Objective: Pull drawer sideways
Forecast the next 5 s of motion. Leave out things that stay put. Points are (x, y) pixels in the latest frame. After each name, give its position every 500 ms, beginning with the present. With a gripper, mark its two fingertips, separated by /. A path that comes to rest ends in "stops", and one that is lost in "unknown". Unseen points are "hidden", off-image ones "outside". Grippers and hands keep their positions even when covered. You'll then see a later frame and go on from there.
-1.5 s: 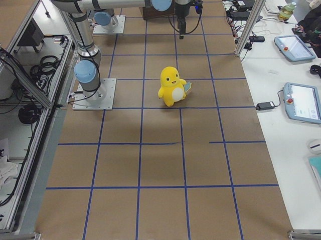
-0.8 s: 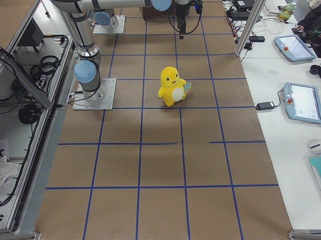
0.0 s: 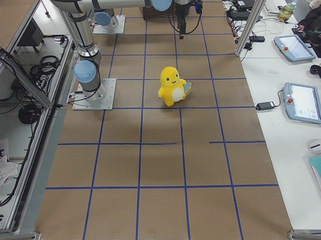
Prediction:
robot's left gripper: outside outside outside outside outside outside/(168, 3) stops

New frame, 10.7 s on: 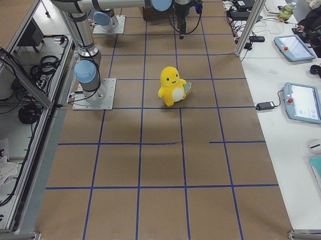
robot's left gripper: (169, 1)/(170, 2) (170, 1)/(170, 3) (170, 2)/(171, 4) (170, 4)/(171, 6) (171, 4)/(172, 6) (171, 4)/(172, 6) (172, 6)/(173, 8) (173, 8)/(173, 10) (173, 9)/(173, 11) (172, 6)/(174, 13) (173, 1)/(177, 11)

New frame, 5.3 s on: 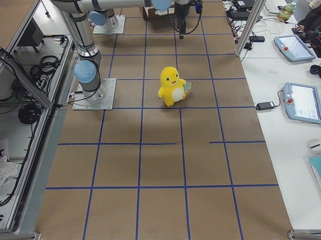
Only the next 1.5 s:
robot's left gripper: outside/(178, 8) outside outside outside

